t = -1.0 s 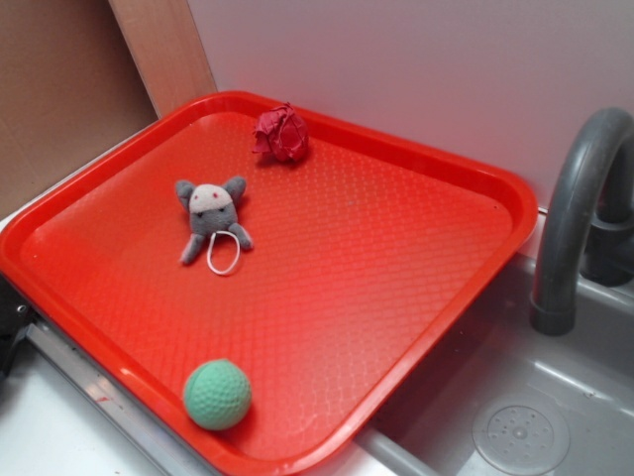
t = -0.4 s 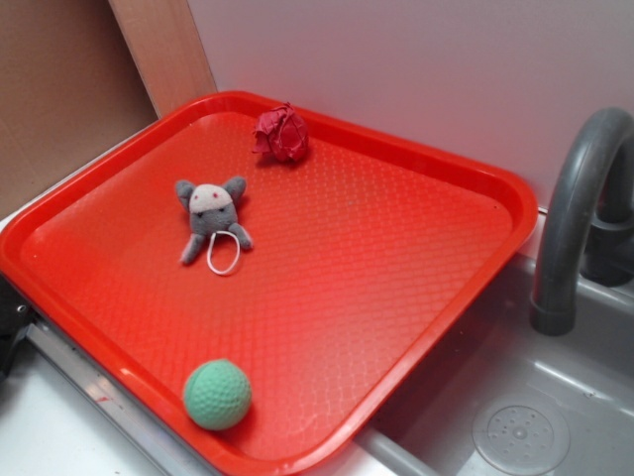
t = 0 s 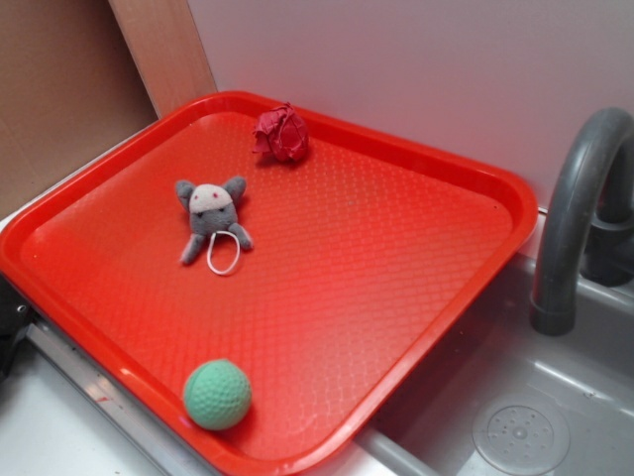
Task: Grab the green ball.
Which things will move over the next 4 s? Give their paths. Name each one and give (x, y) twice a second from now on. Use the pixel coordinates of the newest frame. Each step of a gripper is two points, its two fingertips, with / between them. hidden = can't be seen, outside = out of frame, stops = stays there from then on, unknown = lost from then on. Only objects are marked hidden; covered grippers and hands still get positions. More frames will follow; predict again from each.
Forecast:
green ball: (217, 395) (217, 395) (217, 395) (217, 395) (217, 395) (214, 399) (207, 395) (156, 220) (105, 46)
robot's right gripper: outside (79, 147)/(85, 185) (95, 269)/(120, 323) (130, 366)/(184, 413) (197, 377)/(250, 429) (203, 393)/(250, 456) (192, 393)/(221, 428) (154, 245)/(178, 258) (100, 54)/(122, 54)

